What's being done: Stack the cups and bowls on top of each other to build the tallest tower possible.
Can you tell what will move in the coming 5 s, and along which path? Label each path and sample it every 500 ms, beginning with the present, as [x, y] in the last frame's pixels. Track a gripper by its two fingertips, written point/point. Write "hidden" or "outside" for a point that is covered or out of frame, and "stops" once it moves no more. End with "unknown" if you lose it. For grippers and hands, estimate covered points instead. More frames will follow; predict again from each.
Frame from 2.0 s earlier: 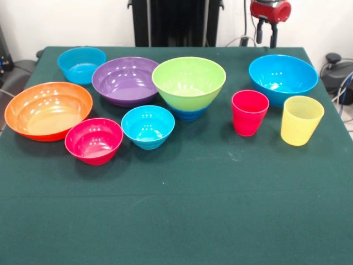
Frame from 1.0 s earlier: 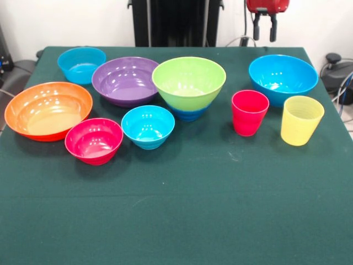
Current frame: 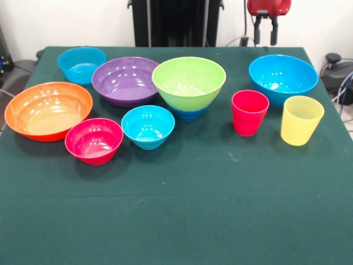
gripper: [272, 44]/[260, 43] [274, 48]/[261, 47] [273, 53]/[261, 52] [270, 54]/[258, 53] [264, 56]/[253, 54] [262, 59]/[251, 55] [262, 65]/[252, 62] [262, 72]/[252, 69] [264, 73]/[254, 70] [264, 75]/[254, 72] [264, 76]/[256, 74]

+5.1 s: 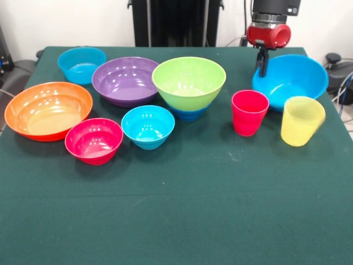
large blue bowl: [290, 82] [288, 86] [288, 86] [296, 82] [303, 74] [302, 72] [299, 72] [304, 66] [307, 57] [301, 52] [297, 47]
pink cup: [249, 113] [217, 127] [202, 127] stops
yellow cup: [302, 121] [307, 162] [309, 167] [327, 162] [344, 155] [343, 155] [331, 161] [327, 162] [334, 160] [342, 156] [340, 157]
gripper: [263, 76]/[257, 74] [262, 74]/[262, 74] [263, 73]/[263, 73] [270, 68]/[270, 68] [276, 61]/[276, 61] [273, 59]/[273, 59] [271, 59]/[271, 59] [276, 53]/[276, 53] [278, 43]/[278, 43] [271, 38]/[271, 38] [268, 32]/[268, 32]

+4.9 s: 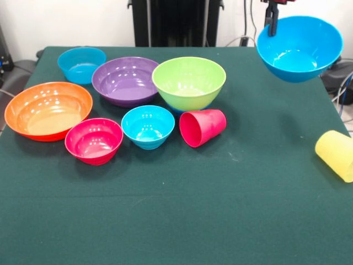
large blue bowl: [299, 49] [289, 39] [281, 34] [280, 32] [277, 34] [267, 36] [260, 34] [252, 30] [239, 27] [233, 26] [233, 23]
yellow cup: [341, 156] [335, 159] stops
gripper: [269, 33]/[269, 33] [261, 25]/[261, 25] [251, 16]/[251, 16] [249, 14]/[249, 14] [244, 17]/[244, 17] [235, 19]/[235, 19] [230, 18]/[230, 18] [221, 12]/[221, 12] [209, 8]/[209, 8] [202, 9]/[202, 9] [203, 5]/[203, 5]

